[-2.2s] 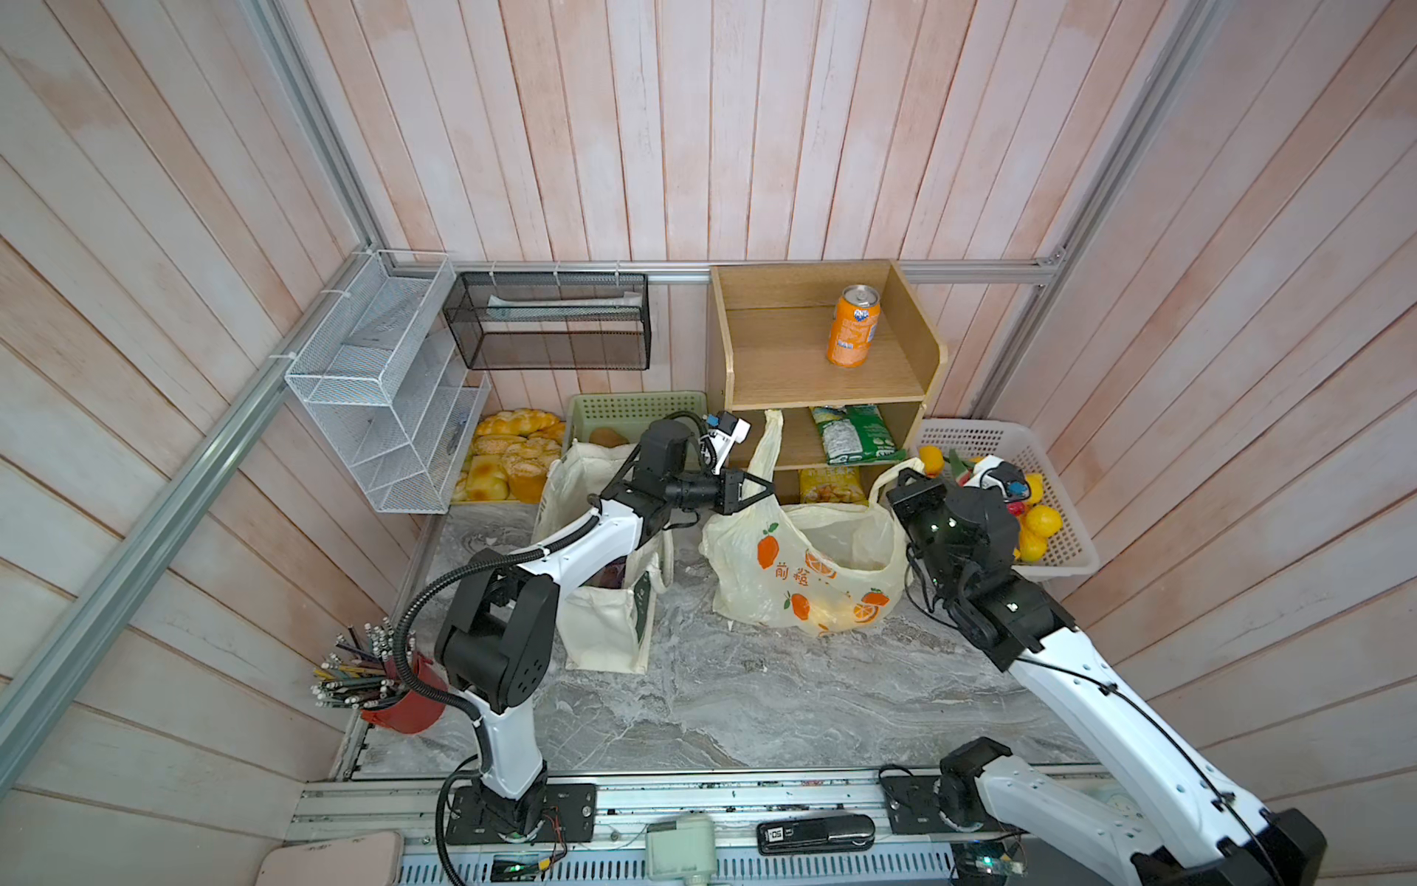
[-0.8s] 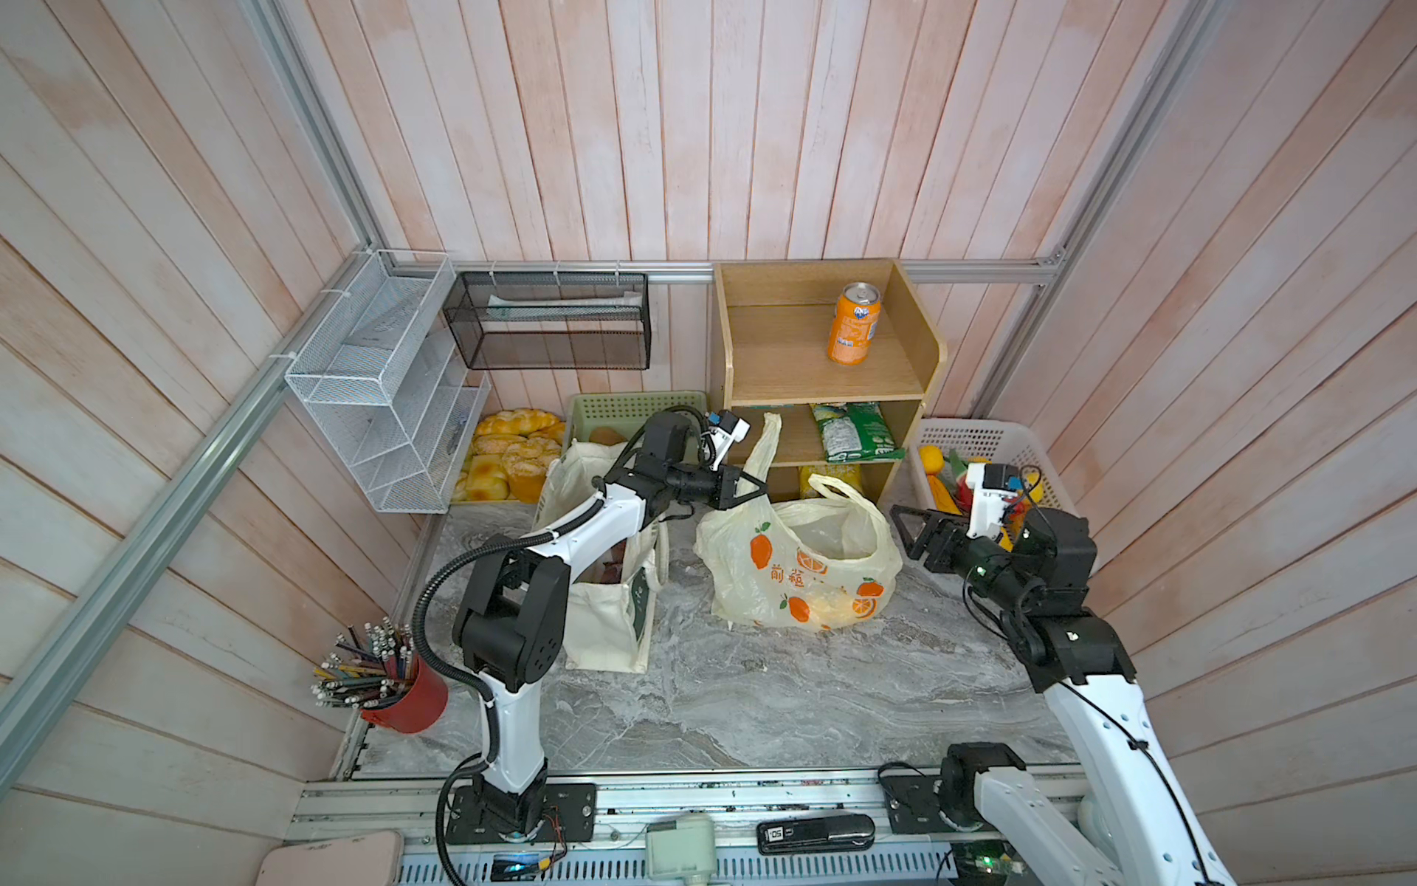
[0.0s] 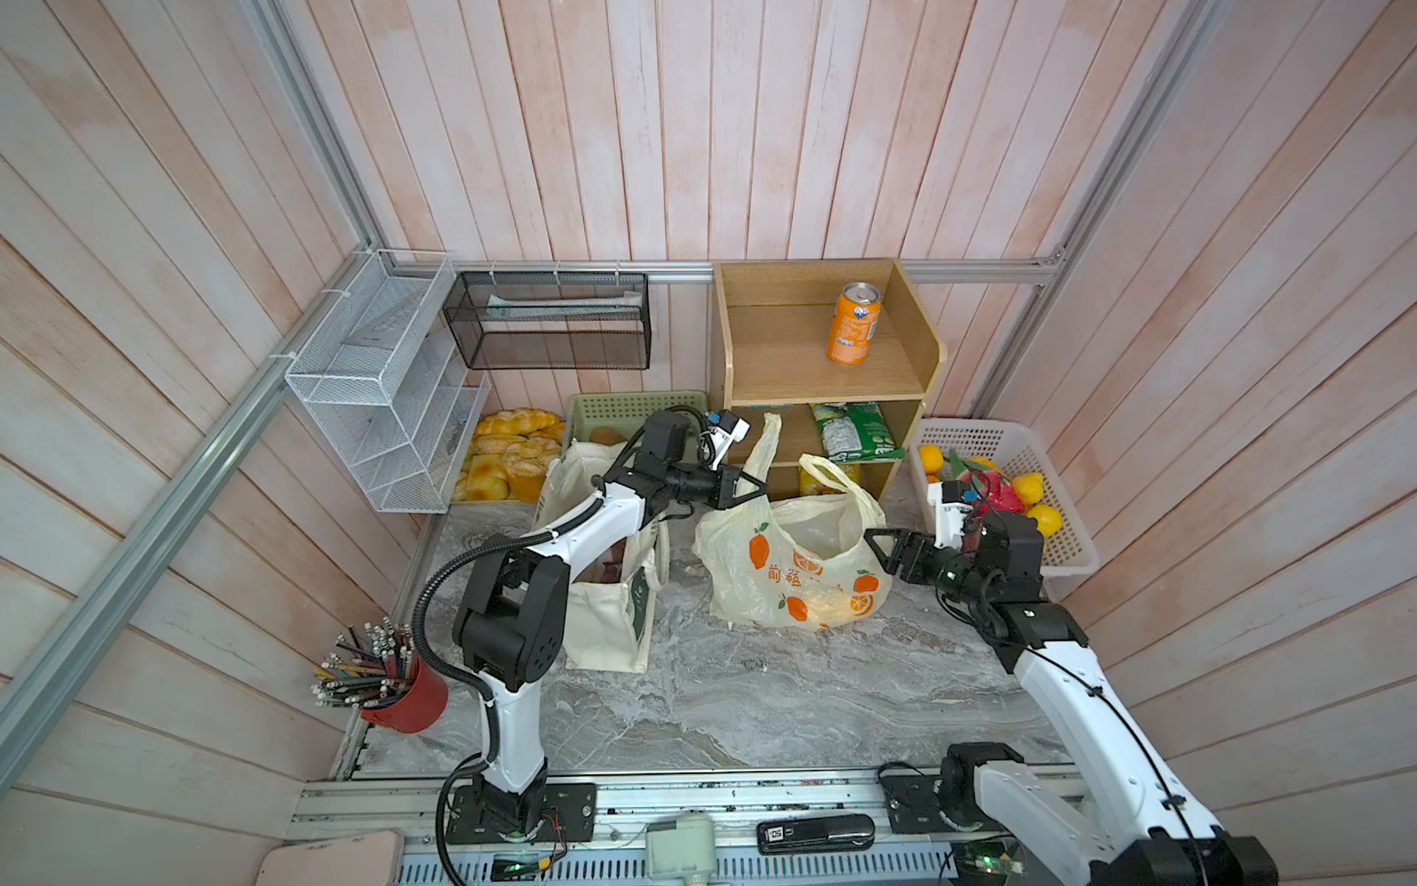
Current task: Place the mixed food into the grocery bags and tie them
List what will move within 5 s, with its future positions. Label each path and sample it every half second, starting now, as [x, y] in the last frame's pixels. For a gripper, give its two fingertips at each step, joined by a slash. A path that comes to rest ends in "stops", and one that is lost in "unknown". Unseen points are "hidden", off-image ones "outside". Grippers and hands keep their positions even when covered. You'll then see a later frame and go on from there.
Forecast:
robot's right gripper: [867, 533]/[894, 538] [855, 508]/[883, 510] [841, 510]/[866, 505] [840, 503]/[844, 501] [813, 511]/[814, 511] [809, 506]/[810, 506] [783, 520]/[806, 506] [787, 509]/[787, 509] [796, 503]/[797, 503] [797, 501]/[798, 500] [782, 517]/[782, 516]

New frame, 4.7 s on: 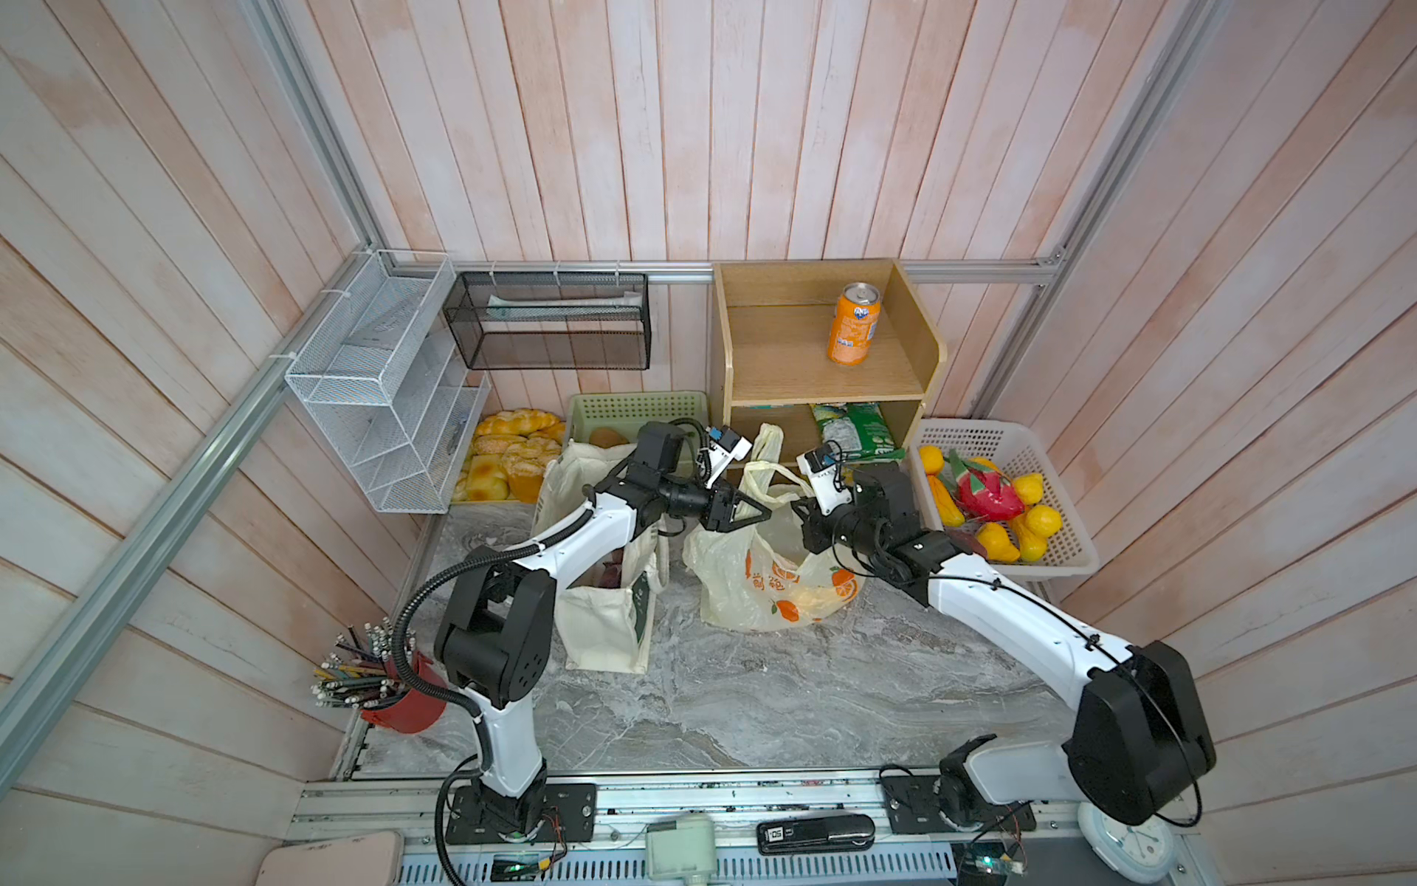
robot's left gripper: [760, 506]/[769, 515] [765, 502]/[772, 509] [768, 506]/[769, 506] [763, 506]/[764, 506] [766, 506]/[766, 506] [769, 508]/[769, 508] [754, 490]/[755, 490] [758, 500]/[758, 500] [748, 499]/[753, 501] [745, 504]/[754, 511] [758, 500]/[767, 507]
robot's right gripper: [791, 504]/[792, 504] [778, 521]/[779, 521] [777, 526]/[790, 518] [800, 471]/[826, 456] [772, 439]/[794, 436] [766, 433]/[771, 433] [787, 454]/[787, 454] [771, 524]/[772, 524] stops

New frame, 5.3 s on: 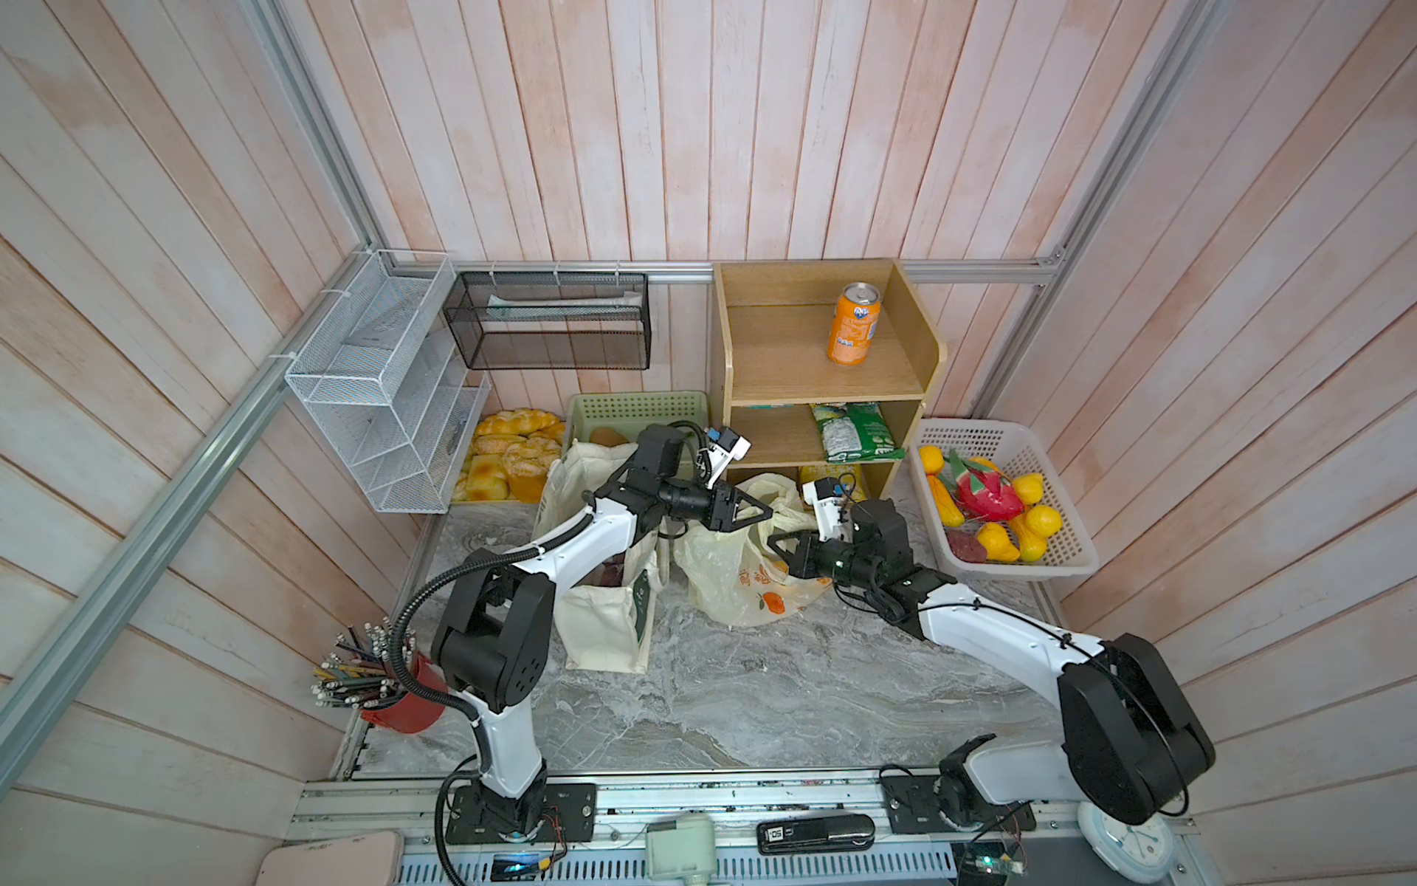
pale yellow plastic bag: [751, 554] [752, 555] [755, 556] [750, 551] [748, 550] [745, 548] [755, 552] [772, 559] [780, 565] stops
robot's left gripper: [761, 507]/[771, 514] [759, 520]/[763, 522] [762, 516]/[763, 516] [764, 507]/[765, 507] [771, 515]/[771, 516] [778, 525]/[778, 525] [746, 517]/[761, 532] [772, 533]/[785, 546] [740, 496]/[757, 509] [765, 511]/[778, 522] [775, 504]/[786, 512]
robot's right gripper: [769, 540]/[769, 540] [768, 540]/[769, 540] [786, 521]/[803, 526] [772, 506]/[779, 523] [763, 502]/[768, 522] [764, 501]/[764, 503] [785, 503]/[785, 504] [789, 509]/[789, 509] [794, 517]/[794, 517] stops

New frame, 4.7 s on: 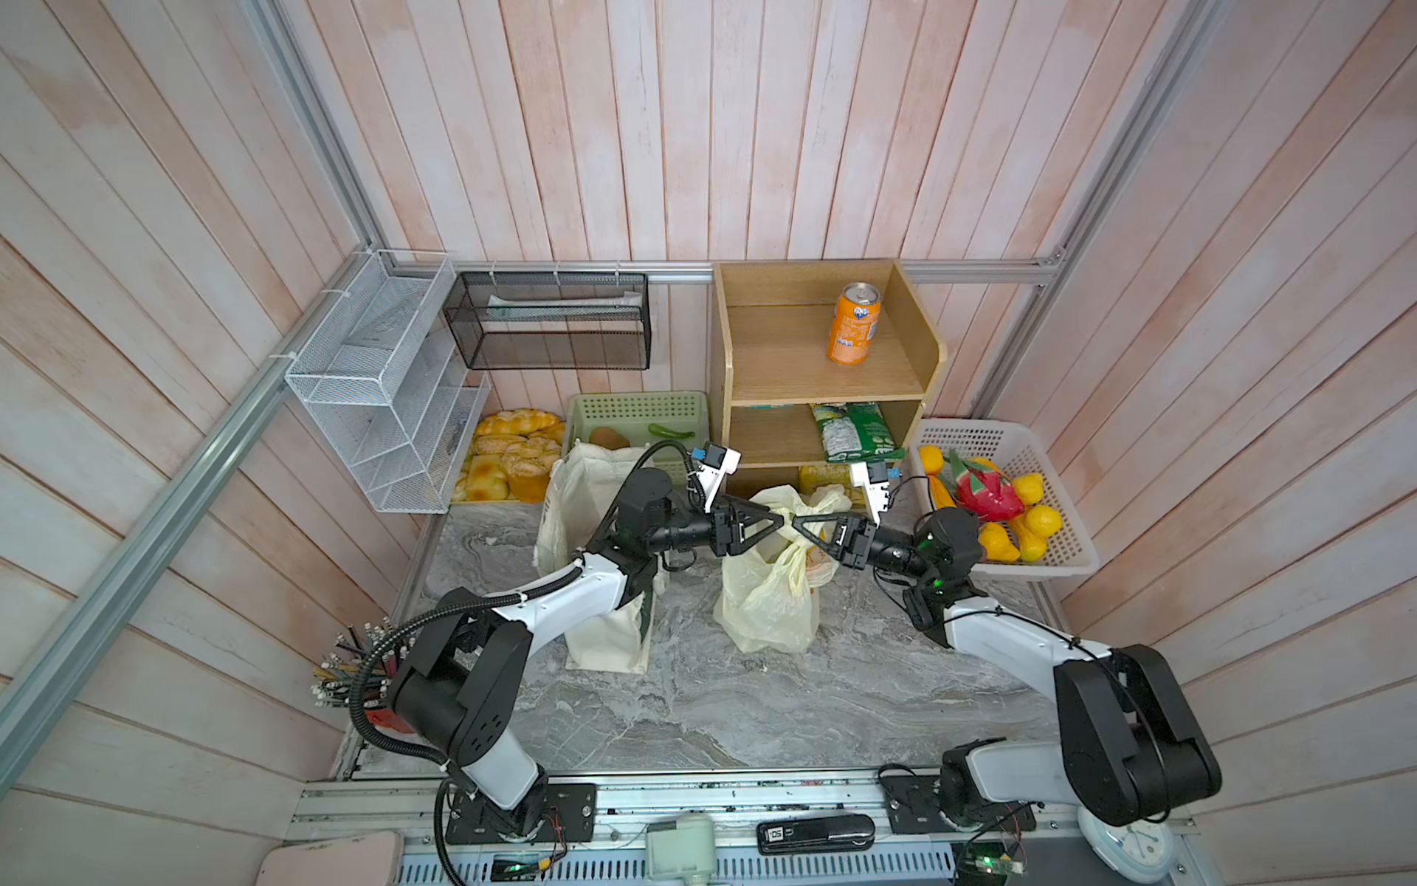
pale yellow plastic bag: [777, 569] [777, 571] [777, 571] [774, 572] [771, 573] [770, 574] [777, 571] [797, 568] [829, 567] [855, 567] [846, 570]
robot's left gripper: [769, 510]/[782, 520] [779, 505]/[788, 511] [782, 513]/[787, 518] [782, 518]/[782, 518] [773, 512]/[773, 512] [773, 512]/[773, 512] [770, 510]/[770, 510] [761, 498]/[761, 498] [750, 505]/[750, 505] [745, 512]/[745, 512] [737, 517]/[738, 517]
robot's right gripper: [794, 522]/[794, 522] [794, 522]/[794, 522] [794, 521]/[794, 521] [796, 523]/[797, 522] [813, 543]/[822, 541] [789, 572]/[807, 568] [808, 548]/[808, 548] [853, 529]/[853, 529] [904, 553]/[905, 553] [926, 552]/[926, 553] [923, 564]/[923, 565]

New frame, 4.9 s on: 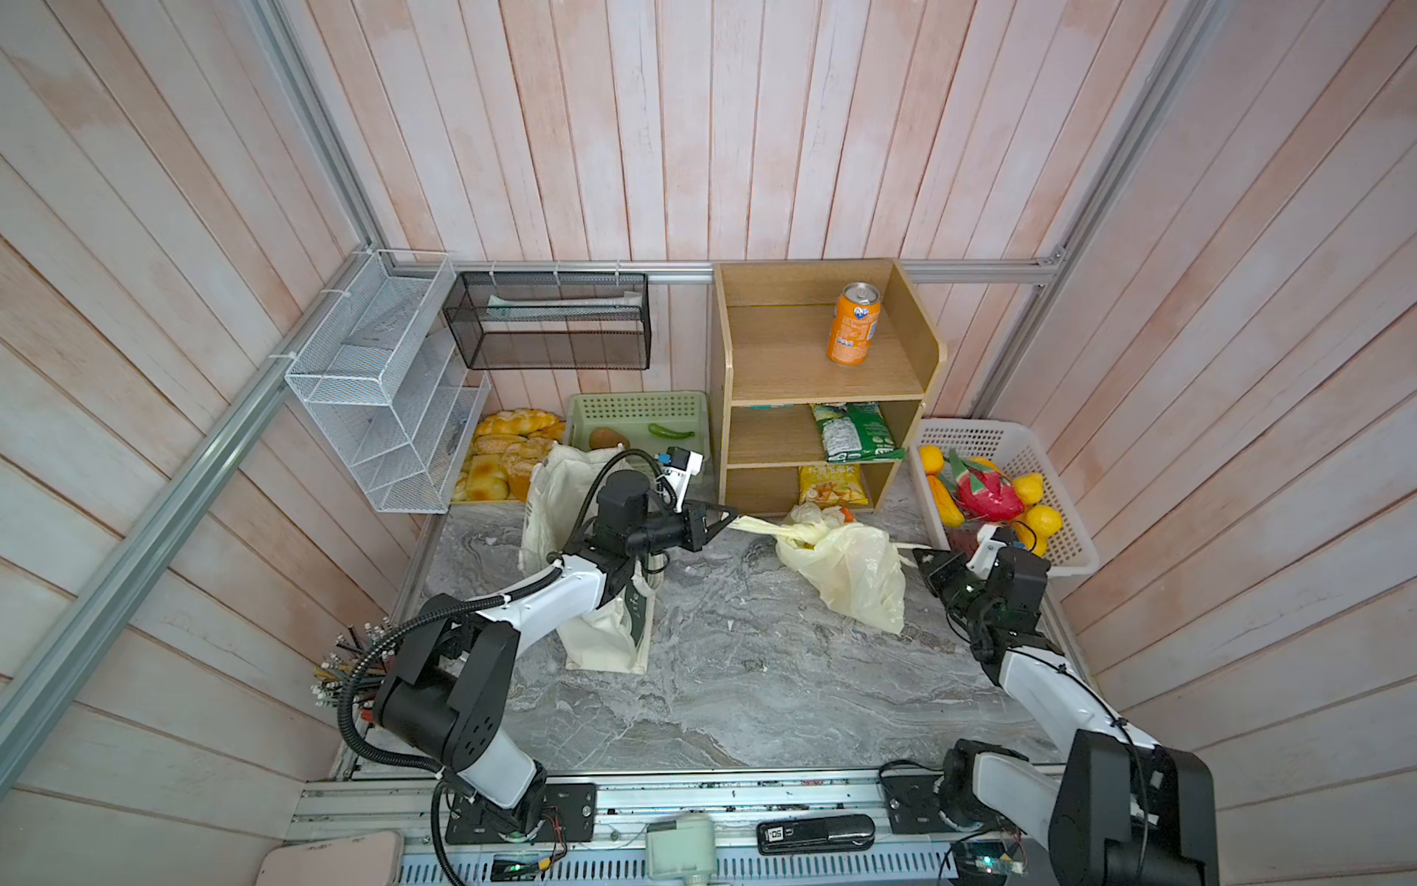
pale yellow plastic bag: [846, 567] [848, 583] [848, 585] [841, 585] [824, 579] [807, 573] [796, 569] [790, 569] [790, 573] [790, 577] [808, 599]
robot's left gripper: [734, 512]/[735, 512] [735, 524]/[736, 524] [732, 529]/[732, 529] [731, 530]/[732, 530] [726, 511]/[727, 511] [764, 495]/[765, 495] [780, 512]/[780, 512] [744, 490]/[762, 496] [730, 494]/[750, 501] [766, 488]/[790, 503] [789, 547]/[804, 558]
robot's right gripper: [918, 550]/[919, 551] [922, 574]/[922, 574] [921, 578]/[922, 579] [921, 581]/[921, 582] [907, 540]/[907, 540] [853, 521]/[853, 522] [836, 522]/[837, 523] [852, 534]/[853, 534] [857, 546]/[858, 546] stops

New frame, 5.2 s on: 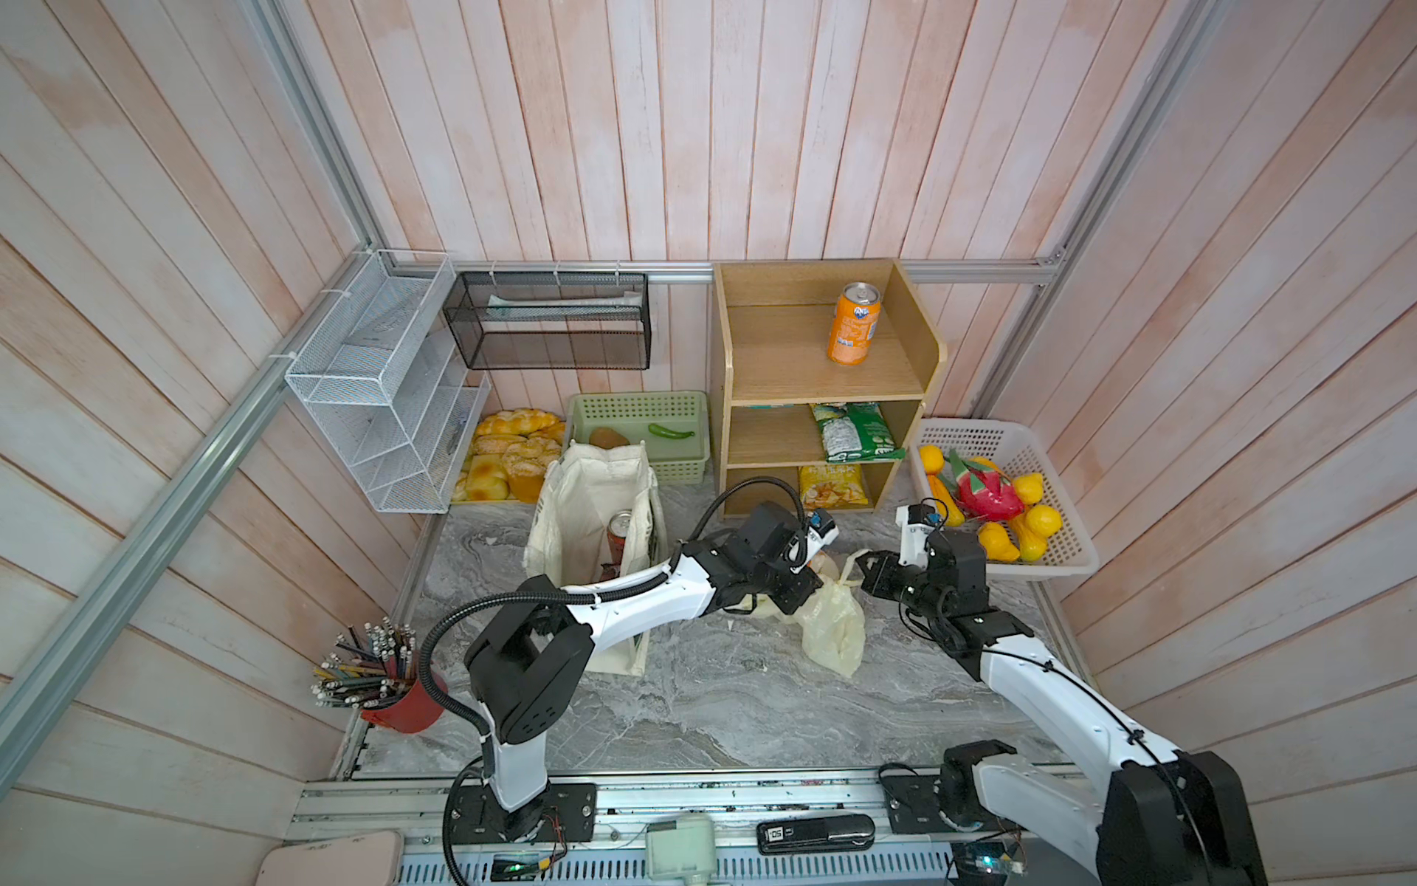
pale yellow plastic bag: [819, 614] [824, 611] [820, 611] [818, 611] [822, 611] [828, 597] [806, 526] [670, 395] [617, 406] [635, 443] [660, 470]
cream canvas tote bag: [596, 560] [596, 560] [596, 560] [596, 560] [596, 560] [596, 560] [596, 560] [596, 560] [596, 560] [613, 568] [633, 576]
robot's left gripper: [808, 574]/[820, 586] [793, 574]/[814, 598] [783, 539]/[812, 582] [791, 565]/[816, 611] [798, 586]/[819, 621] [813, 587]/[814, 588] [797, 520]/[798, 521] [633, 390]/[635, 391] [579, 406]/[581, 407] [593, 438]/[595, 439] [650, 495]/[651, 496]
robot's right gripper: [858, 556]/[859, 556] [861, 553]/[862, 553] [860, 553]/[860, 553] [857, 554]/[858, 554] [854, 554]/[854, 554] [837, 530]/[839, 531] [887, 466]/[908, 465] [770, 478]/[789, 479] [644, 492]/[665, 490] [663, 498]/[664, 498] [694, 506]/[695, 505]

